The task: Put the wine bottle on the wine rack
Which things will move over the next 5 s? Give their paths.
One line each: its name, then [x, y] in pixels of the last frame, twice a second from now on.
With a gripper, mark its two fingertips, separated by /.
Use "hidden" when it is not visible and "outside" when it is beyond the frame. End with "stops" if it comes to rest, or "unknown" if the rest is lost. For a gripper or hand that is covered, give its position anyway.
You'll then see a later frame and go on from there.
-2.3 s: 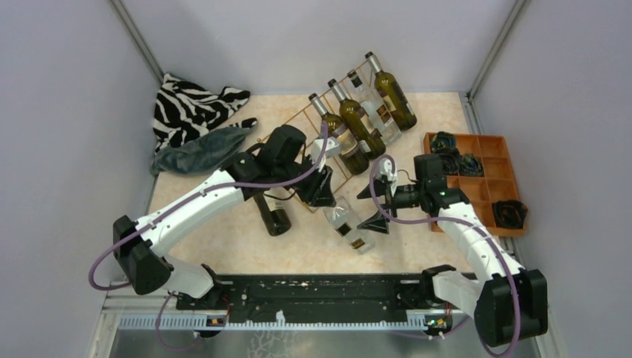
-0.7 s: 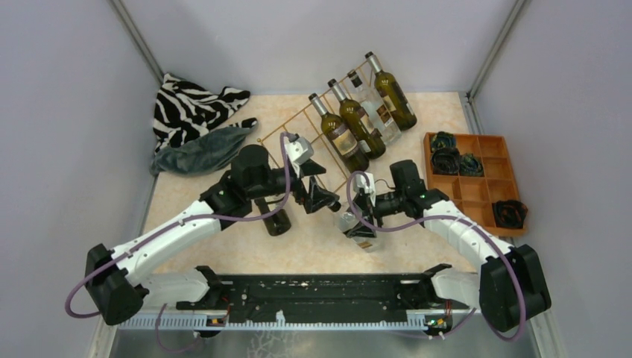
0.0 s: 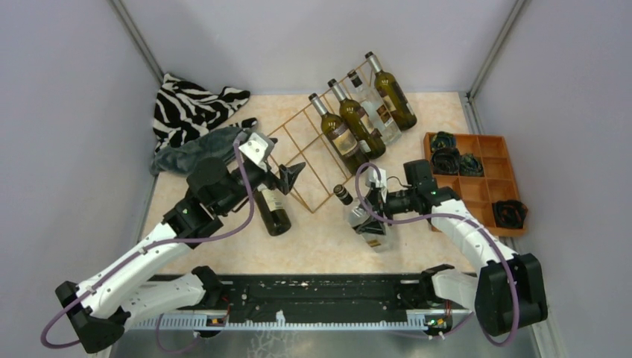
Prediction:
clear glass bottle: [361, 220] [370, 217] [370, 212] [357, 189] [335, 161] [325, 156] [322, 155] stops
robot's left gripper: [278, 140]/[304, 162] [259, 151]/[287, 170] [252, 149]/[281, 166] [249, 150]/[278, 166] [246, 149]/[276, 164] [244, 148]/[275, 163] [243, 149]/[273, 163] [241, 148]/[272, 163] [241, 148]/[272, 162] [241, 148]/[272, 162] [248, 151]/[278, 165]
robot's right gripper: [356, 228]/[356, 210] [364, 225]/[365, 207] [364, 221]/[366, 203] [357, 194]/[362, 177] [323, 165]/[331, 150] [313, 157]/[326, 145] [310, 158]/[324, 147] [307, 158]/[321, 147] [301, 151]/[318, 136] [301, 144]/[319, 124] [339, 163]/[353, 140]

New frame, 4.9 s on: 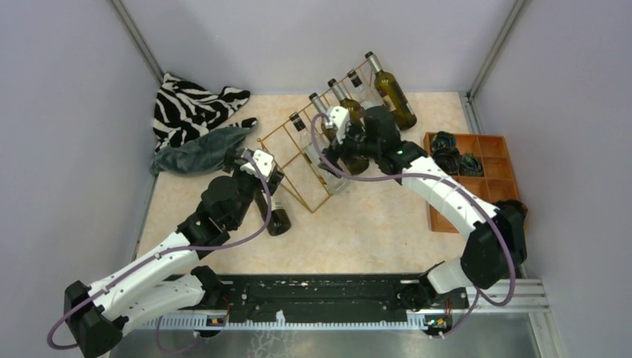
green wine bottle with black neck: [268, 200] [268, 200] [267, 200] [267, 200] [267, 200] [266, 200] [263, 202] [260, 205] [259, 204] [270, 196] [294, 185]
robot's left gripper: [245, 150]/[275, 164] [254, 160]/[283, 168] [252, 181]/[275, 176] [254, 189]/[276, 180] [252, 191]/[274, 181] [251, 196]/[273, 185] [254, 203]/[274, 192] [255, 204]/[274, 195] [251, 206]/[270, 199] [267, 193]/[281, 195] [294, 182]/[305, 191]
robot's right gripper: [320, 164]/[333, 139] [363, 170]/[379, 150] [362, 179]/[375, 159] [362, 179]/[375, 160] [362, 180]/[374, 160] [361, 180]/[374, 160] [361, 180]/[374, 160] [360, 181]/[372, 161] [351, 186]/[359, 168] [342, 197]/[345, 178] [333, 204]/[333, 184]

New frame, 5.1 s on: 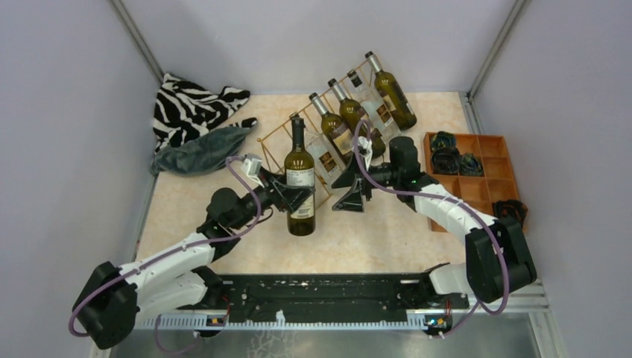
green wine bottle with black neck: [300, 182] [311, 167] [325, 166] [325, 164] [329, 165] [328, 167] [329, 169] [321, 164] [306, 160] [300, 164] [298, 168]
robot's left gripper: [301, 177]/[313, 186] [312, 162]/[327, 168] [325, 162]/[341, 169] [327, 158]/[341, 167] [333, 159]/[345, 171] [329, 159]/[342, 171] [303, 158]/[320, 171] [267, 174]/[291, 183] [250, 184]/[275, 189] [245, 188]/[269, 191] [244, 189]/[269, 192]
robot's right gripper: [331, 207]/[331, 187] [323, 205]/[325, 186] [320, 202]/[324, 184] [320, 202]/[322, 185] [322, 203]/[321, 190] [322, 204]/[321, 190] [323, 205]/[322, 193] [317, 196]/[325, 183] [301, 195]/[312, 181] stops

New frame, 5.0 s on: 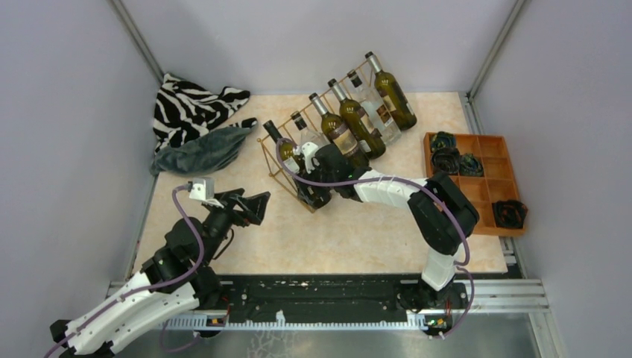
robot's left gripper: [244, 189]/[269, 192] [244, 189]/[268, 193] [244, 189]/[268, 193] [244, 189]/[268, 193] [244, 190]/[268, 193] [244, 190]/[268, 193] [244, 189]/[268, 193] [244, 187]/[268, 191] [261, 149]/[290, 157] [248, 96]/[271, 102] [212, 86]/[237, 102]
robot's right gripper: [299, 196]/[313, 183] [298, 198]/[312, 185] [298, 198]/[312, 185] [298, 200]/[313, 186] [297, 203]/[314, 187] [296, 198]/[315, 182] [296, 191]/[315, 174] [297, 188]/[312, 167] [338, 154]/[354, 130] [381, 102]/[412, 80] [405, 63]/[447, 44]

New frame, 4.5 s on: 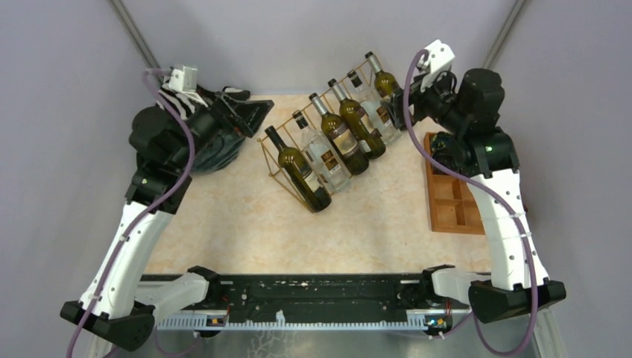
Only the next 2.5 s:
robot's left gripper: [247, 94]/[270, 100] [211, 87]/[236, 103] [207, 96]/[233, 111] [207, 95]/[233, 110] [211, 98]/[237, 112] [212, 98]/[238, 112]
robot's right gripper: [382, 100]/[413, 78] [406, 62]/[449, 45] [420, 58]/[466, 42] stops

